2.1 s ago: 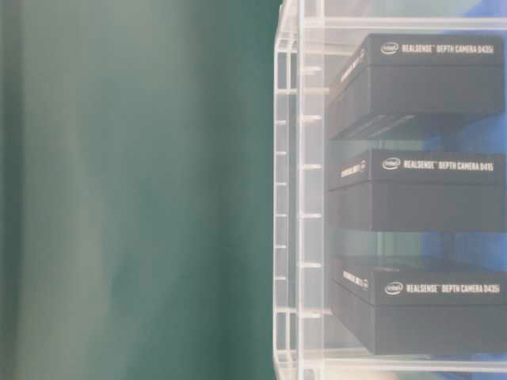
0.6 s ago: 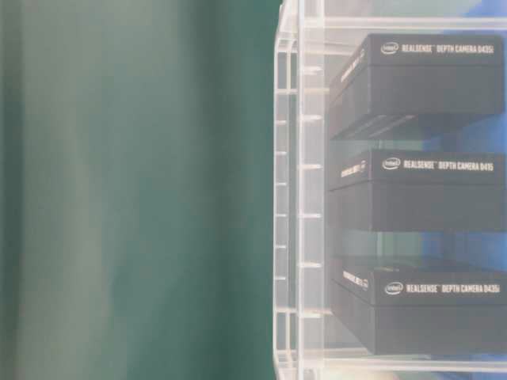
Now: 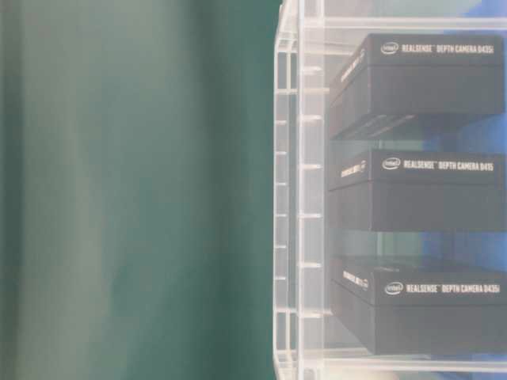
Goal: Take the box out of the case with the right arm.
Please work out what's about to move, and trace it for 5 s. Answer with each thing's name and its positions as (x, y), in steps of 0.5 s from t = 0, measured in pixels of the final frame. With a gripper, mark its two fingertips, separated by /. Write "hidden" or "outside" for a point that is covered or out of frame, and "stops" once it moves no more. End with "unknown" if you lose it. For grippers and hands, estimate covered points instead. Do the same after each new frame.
robot's right gripper: outside outside outside outside outside outside outside outside outside (228, 163)/(236, 71) (252, 247)/(261, 153)

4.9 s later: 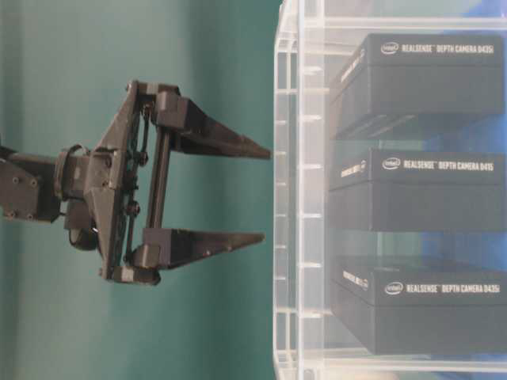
black RealSense D415 box: (417, 190) (417, 190) (417, 190) (417, 190) (417, 190) (417, 190) (417, 190) (418, 191) (418, 192) (409, 192) (381, 191)
robot's right gripper: (250, 243)/(259, 149) (252, 244)/(259, 151) (253, 244)/(260, 151) (253, 246)/(260, 153) (263, 250)/(270, 157) (266, 251)/(273, 158) (291, 249)/(298, 156) (342, 248)/(351, 155) (381, 256)/(389, 162) (382, 240)/(389, 173) (373, 240)/(379, 173)

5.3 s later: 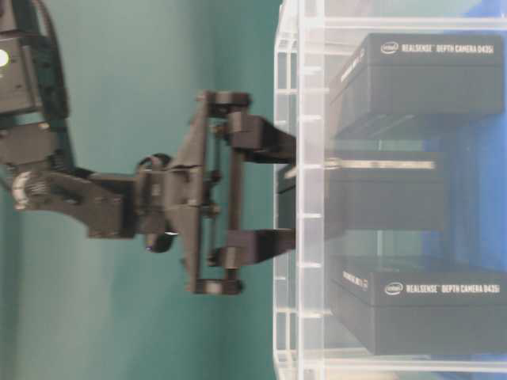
black RealSense D415 box: (364, 191) (283, 187) (203, 182) (185, 181) (185, 181) (185, 181) (186, 182) (170, 187) (139, 153) (131, 125) (229, 135)
robot's right gripper: (327, 233)/(330, 165) (214, 230)/(218, 162) (168, 222)/(172, 153) (168, 222)/(172, 153) (168, 222)/(172, 153) (167, 221)/(171, 153) (167, 221)/(171, 153) (154, 236)/(160, 154) (121, 236)/(132, 117) (97, 220)/(113, 80) (191, 224)/(197, 84)

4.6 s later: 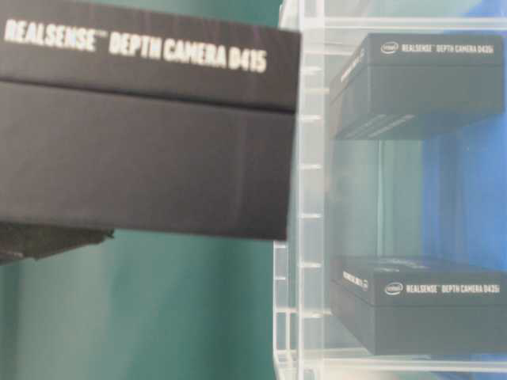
black RealSense D415 box: (131, 120) (258, 140) (386, 160) (488, 175) (492, 169) (495, 163) (497, 159) stops
robot's right gripper: (97, 221)/(114, 81) (239, 226)/(243, 86) (478, 236)/(489, 94) outside outside outside (365, 228)/(376, 44) (310, 229)/(317, 52) (283, 49)/outside outside outside

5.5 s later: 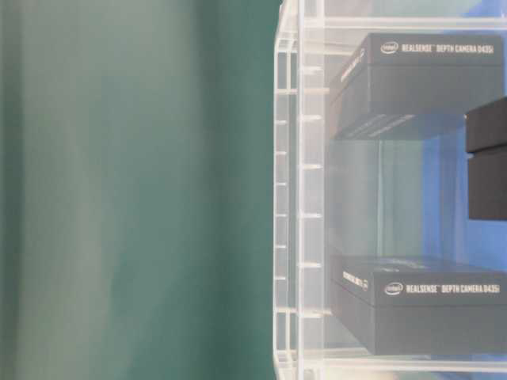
robot's right gripper: outside outside outside outside (245, 3)/outside (234, 138)/(244, 52) (234, 296)/(253, 206) (250, 348)/(271, 255) (249, 349)/(271, 251) (257, 352)/(279, 254) (257, 352)/(279, 254)

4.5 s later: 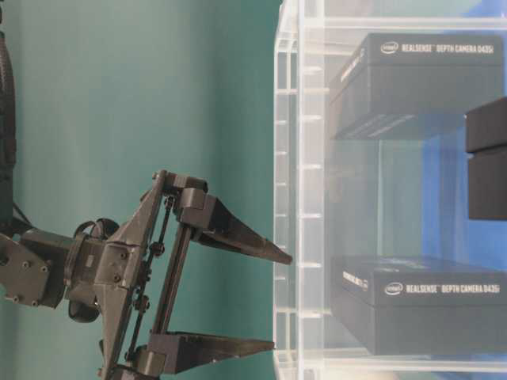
black RealSense D435i box: (420, 305) (420, 305) (420, 305) (420, 305) (420, 305) (420, 306) (420, 306) (420, 302) (419, 301) (392, 278) (297, 280)
robot's right gripper: (257, 352)/(279, 254) (257, 352)/(279, 254) (259, 354)/(281, 256) (287, 350)/(307, 253) (333, 342)/(350, 248) (363, 349)/(378, 255) (365, 349)/(380, 256) (367, 337)/(380, 263) (368, 333)/(380, 260) (344, 311)/(349, 240) (250, 309)/(257, 237)

